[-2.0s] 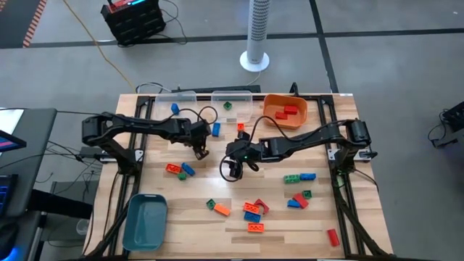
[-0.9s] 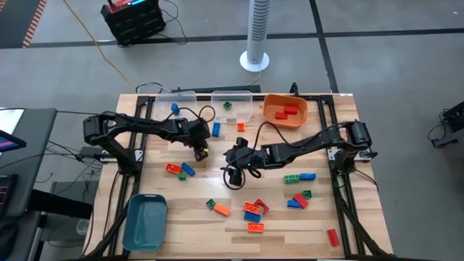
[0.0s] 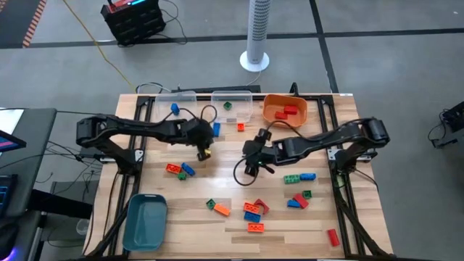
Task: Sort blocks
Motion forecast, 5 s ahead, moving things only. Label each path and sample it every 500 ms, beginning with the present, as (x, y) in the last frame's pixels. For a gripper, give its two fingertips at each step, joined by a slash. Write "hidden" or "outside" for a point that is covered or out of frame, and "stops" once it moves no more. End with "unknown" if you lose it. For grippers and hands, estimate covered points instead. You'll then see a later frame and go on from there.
robot's left gripper: (210, 137)/(212, 142) (226, 108)/(228, 113) (224, 101)/(228, 109) (217, 124)/(220, 134) (210, 123)/(218, 129) (213, 125)/(221, 130) (213, 128)/(221, 133) (215, 127)/(219, 131) (182, 109)/(187, 112) (170, 108)/(175, 111) (167, 109)/(171, 112)
robot's right gripper: (243, 156)/(248, 144) (246, 159)/(252, 148) (248, 160)/(253, 149) (251, 158)/(257, 146) (246, 163)/(252, 151) stops

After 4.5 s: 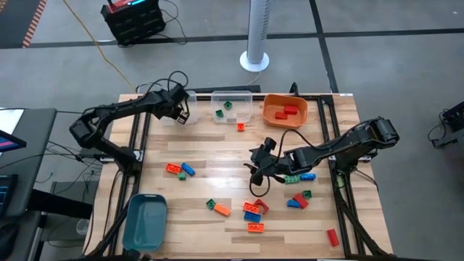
robot's left gripper: (170, 108)/(175, 111) (167, 109)/(171, 112) (165, 106)/(172, 111) (177, 116)/(182, 124) (184, 160)/(182, 170) (192, 166)/(188, 176) (191, 168)/(188, 175) (192, 148)/(191, 151) (177, 108)/(179, 112) (173, 108)/(176, 112) (172, 102)/(178, 109)

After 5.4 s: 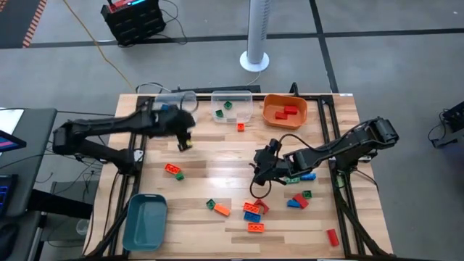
small orange block: (241, 127) (241, 127) (241, 127) (241, 127) (241, 127) (238, 127) (235, 128) (229, 136) (221, 145) (215, 153) (212, 157)
robot's left gripper: (189, 123)/(192, 132) (195, 135)/(198, 144) (198, 137)/(200, 146) (199, 139)/(201, 148) (200, 141)/(201, 151) (200, 142)/(201, 151) (198, 143)/(199, 152) (198, 143)/(199, 152) (197, 148)/(197, 157) (205, 151)/(203, 159) (208, 150)/(205, 158)
robot's right gripper: (249, 163)/(255, 151) (235, 142)/(244, 134) (235, 127)/(245, 122) (234, 128)/(245, 125) (236, 127)/(247, 124) (234, 130)/(245, 126) (232, 132)/(242, 128) (231, 135)/(237, 131) (221, 148)/(225, 143) (214, 159)/(216, 153) (212, 163)/(214, 157)

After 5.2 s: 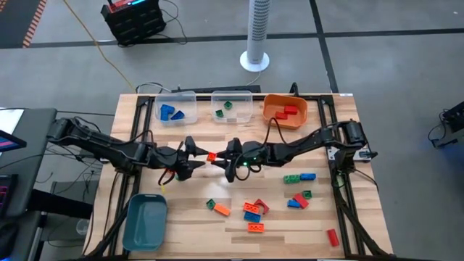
small orange block: (211, 157) (210, 158) (209, 159) (191, 175) (170, 196) (148, 212) hidden (146, 215) stops
robot's left gripper: (209, 153)/(206, 162) (215, 155)/(211, 163) (214, 155)/(213, 158) (209, 156)/(208, 160) (177, 191)/(175, 195) (139, 212)/(139, 217) (135, 214)/(134, 224) (161, 176)/(160, 185) (171, 166)/(167, 177) (175, 159)/(171, 172) (173, 160)/(167, 172)
robot's right gripper: (212, 163)/(214, 157) (210, 163)/(211, 157) (209, 164)/(211, 158) (217, 165)/(219, 155) (234, 151)/(241, 142) (235, 151)/(242, 142) (233, 152)/(239, 142) (232, 152)/(239, 143) stops

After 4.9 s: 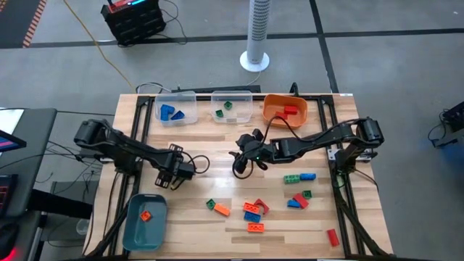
long orange block: hidden hidden hidden (163, 198) hidden hidden (152, 208) stops
robot's left gripper: (173, 160)/(167, 172) (170, 163)/(167, 170) (173, 168)/(171, 172) (164, 197)/(162, 202) (143, 207)/(142, 213) (160, 200)/(157, 209) (176, 174)/(176, 184) (177, 168)/(178, 181) (180, 168)/(180, 181) (180, 170)/(181, 180) (183, 168)/(183, 172)

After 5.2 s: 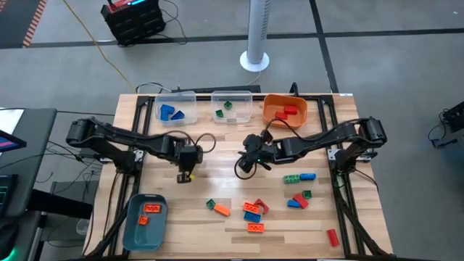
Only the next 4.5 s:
small green block: hidden hidden (228, 104) (231, 108) (235, 114) stops
robot's left gripper: (192, 162)/(192, 165) (217, 129)/(217, 133) (226, 106)/(227, 109) (227, 103)/(228, 108) (228, 113)/(229, 122) (222, 145)/(221, 154) (215, 155)/(213, 164) (215, 155)/(213, 164) (210, 150)/(209, 159) (209, 152)/(207, 162)
robot's right gripper: (239, 152)/(246, 143) (254, 148)/(263, 140) (250, 147)/(259, 139) (250, 149)/(258, 141) (253, 152)/(262, 143) (263, 177)/(268, 166) (286, 184)/(288, 172) (290, 185)/(291, 173) (281, 180)/(282, 174) (267, 170)/(268, 165)

